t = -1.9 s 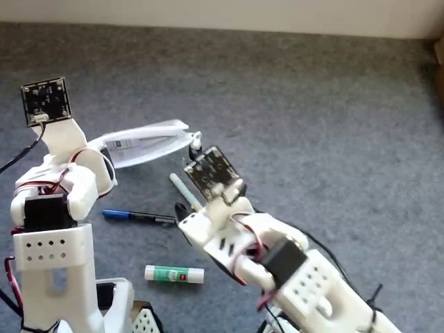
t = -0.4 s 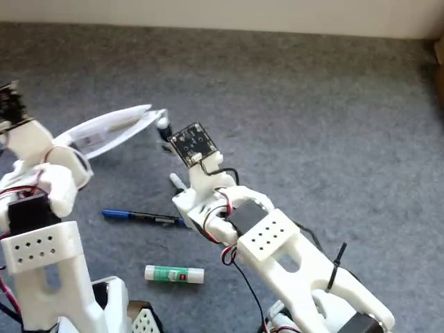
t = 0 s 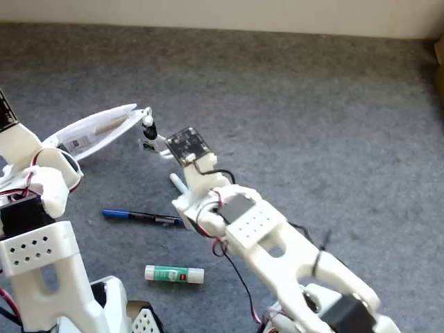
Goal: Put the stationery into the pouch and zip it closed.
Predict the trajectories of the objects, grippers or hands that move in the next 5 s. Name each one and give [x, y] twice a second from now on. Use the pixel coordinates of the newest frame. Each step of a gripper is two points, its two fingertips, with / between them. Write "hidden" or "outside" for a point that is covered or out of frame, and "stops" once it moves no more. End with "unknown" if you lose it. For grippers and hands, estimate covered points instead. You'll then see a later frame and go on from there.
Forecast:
translucent white zip pouch: [94, 133] [94, 133] [100, 133] [127, 133] [155, 135] [164, 136] [172, 138] stops
pastel pen: [197, 212] [198, 212] [206, 207] [227, 195] [238, 180] [231, 165] [224, 150] [202, 134] [176, 117] [160, 107] [157, 107]
left gripper: [53, 150]/[61, 145] [53, 150]/[61, 145] [59, 150]/[66, 145] [82, 147]/[89, 143] [108, 145]/[116, 141] [119, 146]/[126, 142] [129, 147]/[137, 144] stops
right gripper: [184, 205]/[206, 189] [186, 202]/[199, 193] [195, 196]/[203, 191] [214, 178]/[224, 174] [224, 162]/[236, 158] [220, 154]/[233, 149] [215, 147]/[229, 141] [193, 133]/[209, 126] [167, 117]/[184, 110] [147, 104]/[164, 94] [139, 102]/[154, 91]

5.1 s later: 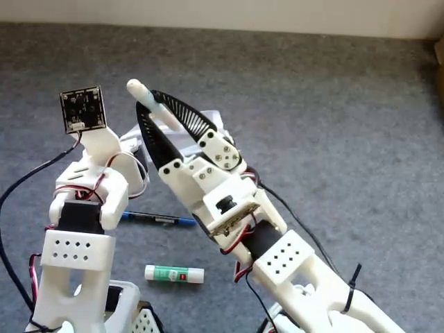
translucent white zip pouch: [175, 136] [180, 139] [178, 135] [178, 134] [178, 134] [178, 133] [178, 134] [178, 135] [148, 128] [138, 124] [138, 124]
pastel pen: [156, 107] [160, 123] [168, 124] [164, 130] [173, 132] [181, 134] [183, 139] hidden [142, 129] [135, 126] [135, 126]
left gripper: [132, 148]/[140, 144] [135, 151]/[143, 148] [134, 149]/[142, 146] [134, 149]/[142, 146] [134, 149]/[142, 145] [134, 148]/[142, 145] [135, 148]/[142, 145] [134, 148]/[142, 145] [103, 144]/[111, 139] [94, 144]/[101, 139] [94, 144]/[101, 139]
right gripper: [138, 103]/[153, 92] [142, 118]/[155, 108] [153, 123]/[168, 111] [148, 127]/[162, 116] [159, 128]/[171, 119] [169, 129]/[181, 121] [172, 135]/[182, 126] [181, 142]/[200, 125] [194, 184]/[219, 169] [177, 221]/[193, 202] [175, 223]/[183, 211]

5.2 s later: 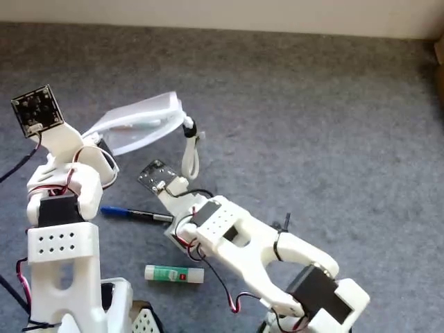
translucent white zip pouch: [138, 124] [138, 124] [138, 124] [138, 124] [138, 124] [138, 124] [138, 124] [138, 124] [140, 125] [146, 130] [155, 134]
blue and black marker: [148, 216] [156, 204] [183, 202] [231, 215] [245, 218] [246, 219] [246, 219] [242, 221] [237, 221] [231, 204] [202, 173]
left gripper: [94, 144]/[101, 139] [94, 144]/[101, 139] [94, 144]/[101, 139] [94, 144]/[101, 139] [94, 144]/[101, 139] [94, 144]/[101, 139] [94, 144]/[101, 139] [94, 144]/[102, 139] [95, 145]/[103, 140] [101, 149]/[109, 145] [110, 151]/[118, 147]
right gripper: [175, 223]/[180, 214] [176, 220]/[182, 213] [200, 219]/[206, 212] [250, 234]/[257, 228] [262, 240]/[274, 231] [235, 219]/[255, 206] [220, 209]/[240, 196] [217, 206]/[231, 197] [216, 201]/[225, 196] [211, 188]/[223, 182] [187, 163]/[201, 157]

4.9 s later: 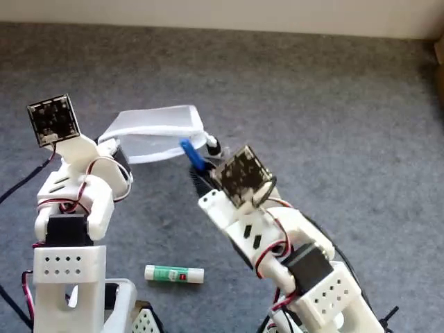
translucent white zip pouch: [155, 134] [155, 133] [155, 133] [155, 131] [155, 133] [155, 134] [146, 135] [133, 134] [125, 130] stops
blue and black marker: [207, 177] [181, 155] [155, 134] [159, 127] [162, 138] [158, 137] [146, 135] [133, 135] [124, 131] stops
green and white glue stick: [174, 274] [174, 274] [174, 274] [174, 274] [174, 274] [174, 274] [174, 274] [174, 274] [174, 274] [177, 271] [199, 255]
left gripper: [110, 151]/[118, 147] [110, 151]/[118, 147] [110, 151]/[118, 147] [110, 151]/[118, 147] [111, 151]/[119, 147] [111, 151]/[118, 147] [103, 151]/[111, 147] [91, 152]/[99, 148] [83, 151]/[91, 146] stops
right gripper: [191, 167]/[205, 161] [168, 148]/[183, 140] [144, 129]/[160, 119] [148, 119]/[162, 111] [156, 121]/[177, 105] [171, 125]/[200, 105] [189, 171]/[217, 154] [178, 257]/[196, 233] [175, 284]/[185, 262] [179, 279]/[184, 264] [201, 264]/[209, 252]

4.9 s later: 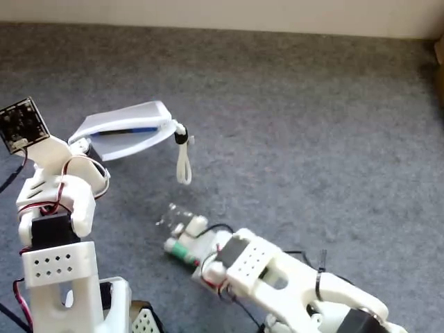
translucent white zip pouch: [125, 130] [125, 130] [125, 130] [125, 130] [130, 132] [144, 135] [158, 138] [166, 140] stops
blue and black marker: [124, 131] [124, 131] [124, 131] [124, 131] [130, 132] [144, 136] [159, 139] [167, 142] hidden [167, 142] [167, 142]
green and white glue stick: [191, 257] [231, 244] [228, 242] [225, 240] [219, 233] [209, 219] [198, 204] [184, 178] [158, 148] [168, 137] [165, 140]
left gripper: [83, 151]/[91, 146] [83, 151]/[91, 146] [83, 151]/[91, 146] [83, 151]/[91, 146] [89, 151]/[96, 147] [102, 152]/[109, 148] [115, 152]/[123, 149] [123, 153]/[130, 149] stops
right gripper: [194, 267]/[201, 255] [230, 252]/[239, 240] [220, 245]/[229, 233] [210, 238]/[220, 226] [200, 229]/[212, 216] [191, 215]/[205, 202] [181, 202]/[198, 188] [169, 176]/[187, 162] [142, 142]/[165, 129] [155, 133]/[176, 121] [152, 135]/[173, 124]

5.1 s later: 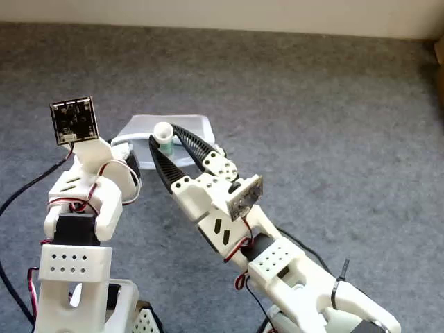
right gripper: [151, 136]/[172, 125] [155, 136]/[185, 113] [164, 143]/[194, 119] [181, 151]/[207, 133] [197, 159]/[219, 146] [214, 167]/[232, 160] [212, 165]/[230, 152] [215, 160]/[228, 148] [217, 158]/[227, 148] [217, 159]/[227, 149] [216, 163]/[228, 153]

